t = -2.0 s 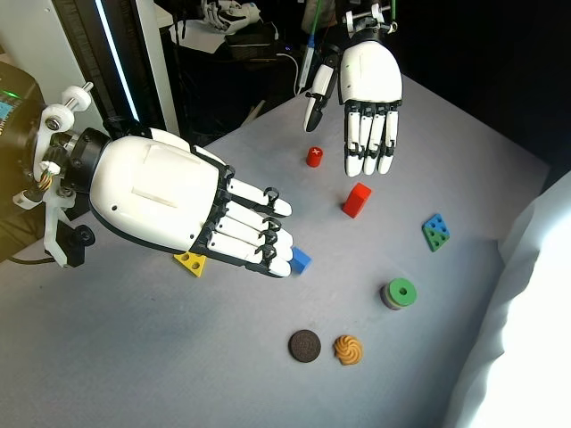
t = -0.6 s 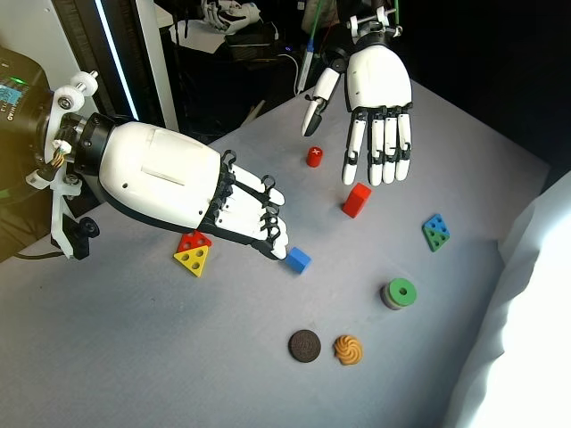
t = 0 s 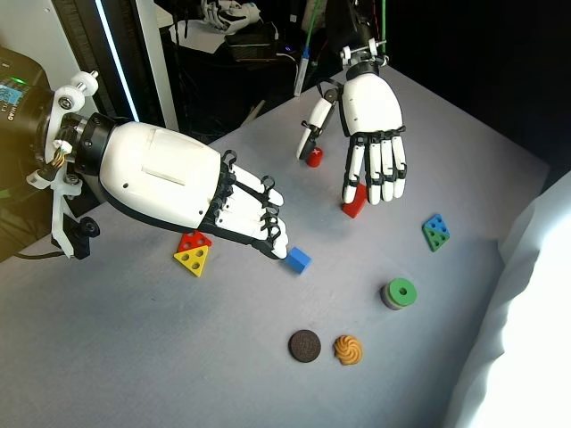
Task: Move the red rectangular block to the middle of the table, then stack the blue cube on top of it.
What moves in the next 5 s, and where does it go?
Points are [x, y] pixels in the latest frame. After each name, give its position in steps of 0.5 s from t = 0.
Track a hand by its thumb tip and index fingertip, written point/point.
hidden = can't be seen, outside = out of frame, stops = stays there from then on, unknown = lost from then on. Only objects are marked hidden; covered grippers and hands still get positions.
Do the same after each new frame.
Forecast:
right robot hand: [301, 159]/[348, 202] [319, 179]/[360, 218] [327, 185]/[365, 218] [331, 188]/[371, 221] [333, 189]/[373, 220] [332, 191]/[371, 223] [331, 193]/[369, 224] [332, 195]/[366, 224] [335, 194]/[359, 218] [339, 192]/[354, 212] [340, 193]/[355, 213]

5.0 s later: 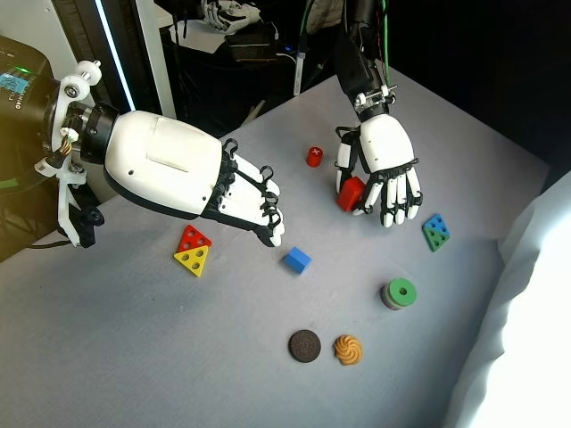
red rectangular block: [351, 193] [348, 195] [334, 202] [320, 209] [316, 215] [317, 217] stops
left robot hand: [219, 171]/[278, 193] [218, 173]/[278, 195] [219, 178]/[281, 205] [220, 176]/[282, 202] [221, 175]/[284, 201] [222, 174]/[286, 200] [222, 175]/[287, 201] [223, 175]/[287, 201] [233, 182]/[297, 210] [258, 199]/[322, 234] [282, 216]/[347, 257]
right robot hand: [340, 193]/[355, 213] [336, 195]/[352, 217] [322, 202]/[339, 223] [310, 209]/[326, 229] [305, 214]/[321, 234] [305, 216]/[322, 236] [303, 218]/[326, 240] [296, 221]/[334, 247] [298, 213]/[346, 244] [314, 191]/[363, 226] [330, 169]/[380, 209]

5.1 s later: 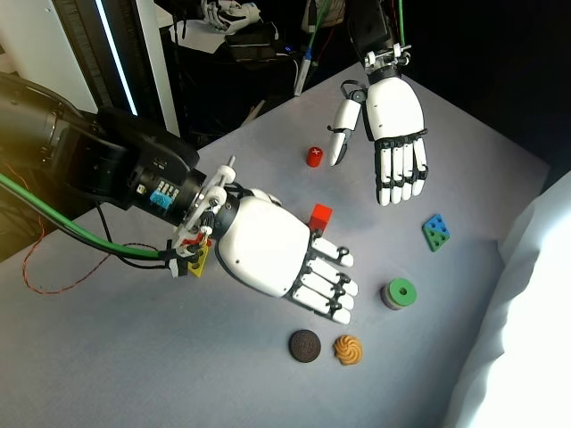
left robot hand: [287, 219]/[352, 262] [287, 242]/[333, 283] [289, 244]/[332, 275] [290, 246]/[329, 271] [288, 249]/[323, 270] [286, 251]/[317, 269] [287, 251]/[310, 267] [289, 251]/[310, 266] [294, 242]/[315, 256] [308, 224]/[330, 238] [323, 209]/[346, 222]
right robot hand: [333, 165]/[384, 205] [340, 163]/[390, 197] [343, 162]/[394, 190] [345, 161]/[396, 185] stops

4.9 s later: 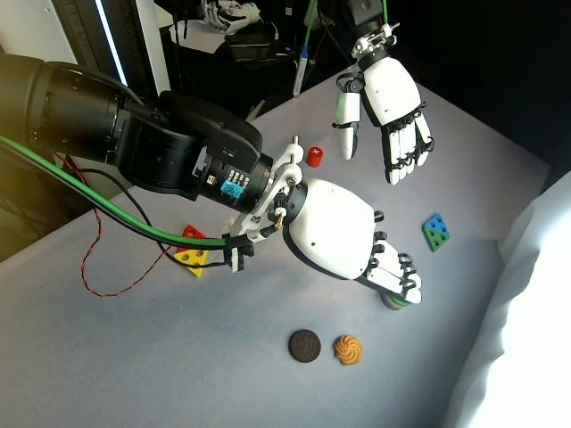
left robot hand: [322, 212]/[345, 226] [326, 198]/[349, 209] [326, 188]/[349, 199] [319, 190]/[342, 200] [315, 195]/[338, 205] [313, 198]/[336, 208] [312, 200]/[335, 210] [312, 200]/[335, 210] [310, 198]/[340, 207] [306, 196]/[347, 205] [309, 187]/[368, 198]

